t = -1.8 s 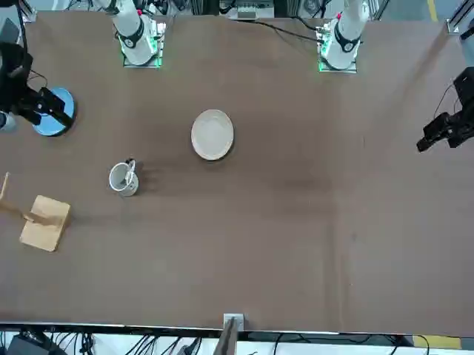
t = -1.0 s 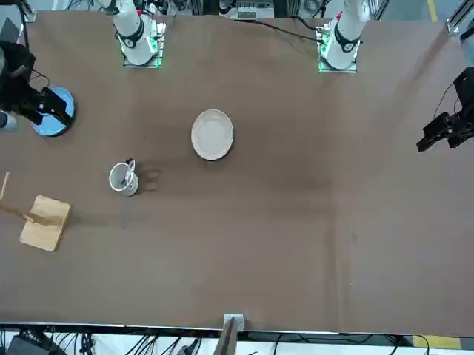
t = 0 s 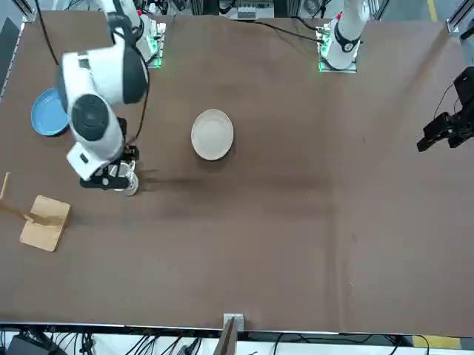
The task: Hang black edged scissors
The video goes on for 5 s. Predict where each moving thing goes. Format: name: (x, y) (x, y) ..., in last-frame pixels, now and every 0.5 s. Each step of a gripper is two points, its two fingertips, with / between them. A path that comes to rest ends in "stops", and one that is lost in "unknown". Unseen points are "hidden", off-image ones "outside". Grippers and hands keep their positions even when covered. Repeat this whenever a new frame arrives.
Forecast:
left gripper: (138, 155)/(129, 157) (142, 163)/(129, 161) (143, 169)/(129, 165) (141, 172)/(127, 167) (139, 172)/(127, 168) (139, 173)/(126, 168) (138, 173)/(126, 169) (134, 173)/(128, 170) (132, 172)/(129, 170) stops

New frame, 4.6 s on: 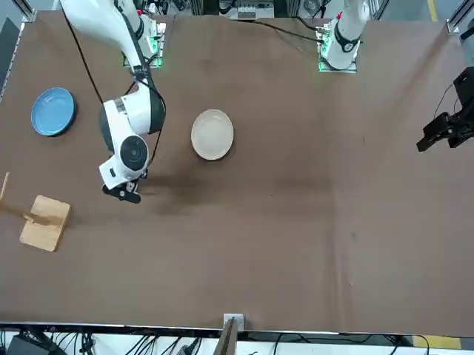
white-handled scissors with black blades: hidden hidden hidden hidden (75, 175) (48, 181) (33, 186) (20, 197) (11, 204) (9, 204) (6, 206)
left gripper: (131, 171)/(128, 169) (128, 170)/(125, 169) (125, 170)/(122, 168) (116, 170)/(113, 169) (90, 171)/(87, 174) (57, 176)/(54, 180) (39, 179)/(36, 184) (21, 189)/(18, 194) (10, 196)/(7, 202) (7, 196)/(4, 202) outside

